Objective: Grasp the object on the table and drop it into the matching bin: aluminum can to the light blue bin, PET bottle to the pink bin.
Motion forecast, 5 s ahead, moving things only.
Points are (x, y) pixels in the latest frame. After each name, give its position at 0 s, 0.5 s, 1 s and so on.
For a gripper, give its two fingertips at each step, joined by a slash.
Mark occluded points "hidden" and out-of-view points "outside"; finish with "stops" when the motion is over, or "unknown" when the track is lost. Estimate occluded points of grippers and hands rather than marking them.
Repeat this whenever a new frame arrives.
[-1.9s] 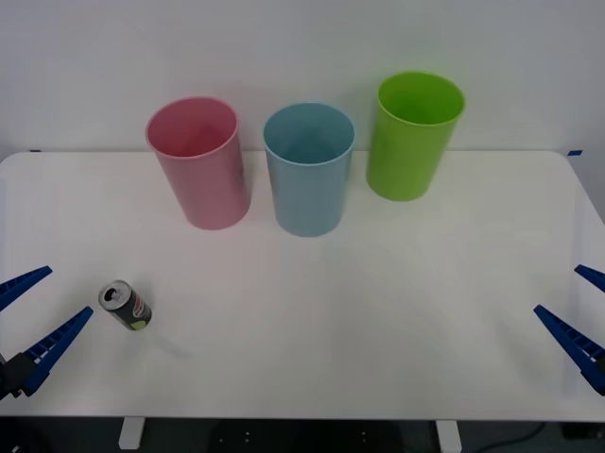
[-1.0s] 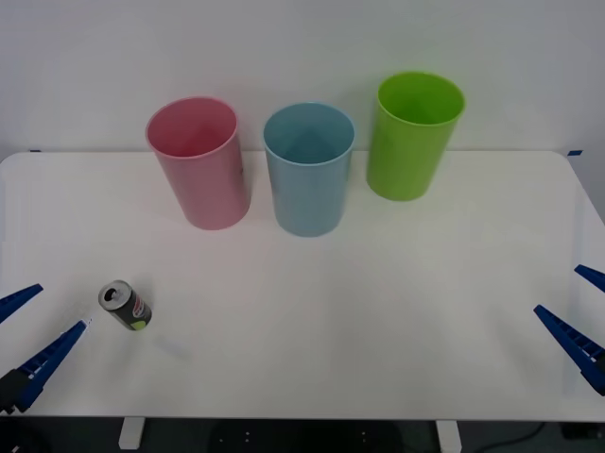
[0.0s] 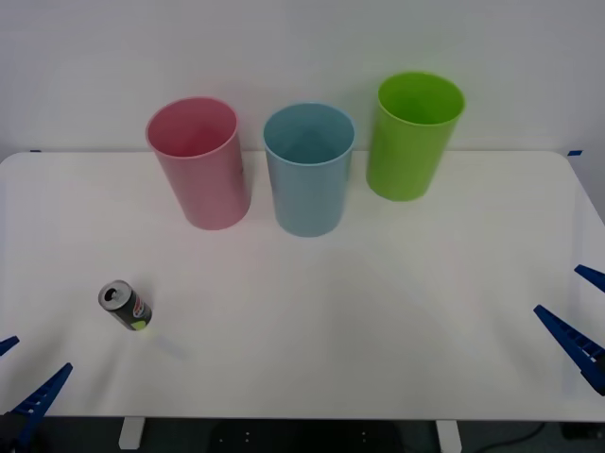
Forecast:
black Pepsi can: (126, 305) (126, 305) (126, 305) (126, 305) (126, 305) (126, 305) (126, 305) (126, 305) (122, 303) (118, 293) (112, 272)
robot's left gripper: (66, 367)/(17, 342) (85, 362)/(36, 342) (106, 354)/(59, 333) (128, 338)/(82, 318) (144, 324)/(97, 306) (154, 312)/(110, 295) (160, 305)/(116, 288) (153, 303)/(123, 292) (139, 297)/(136, 295) (136, 286)/(132, 284) (132, 264)/(129, 262)

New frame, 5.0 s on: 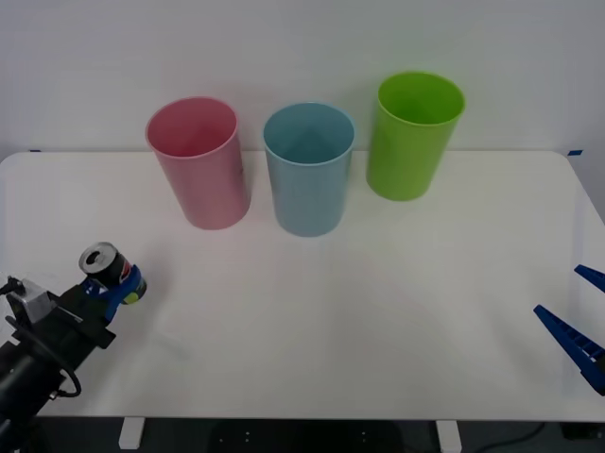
black Pepsi can: (112, 272) (116, 245) (132, 205) (175, 146) (211, 95) (245, 75) (282, 67) (302, 63) (305, 63) hidden hidden
robot's left gripper: (132, 264)/(129, 262) (136, 235)/(132, 233) (150, 195)/(146, 194) (180, 131)/(176, 130) (231, 88)/(227, 87) (258, 66)/(254, 65) (304, 63)/(300, 61) (318, 60)/(315, 58) (328, 64)/(309, 55) (341, 68)/(294, 48) (334, 69)/(288, 50)

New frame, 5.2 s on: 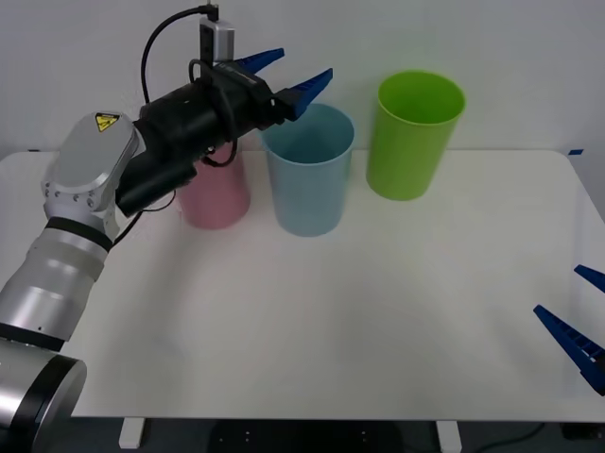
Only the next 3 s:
robot's left gripper: (328, 72)/(284, 53) (312, 96)/(272, 71) (234, 127)/(196, 101) (165, 171)/(124, 137) (114, 202)/(68, 171) (84, 235)/(35, 208) (75, 259)/(26, 237)

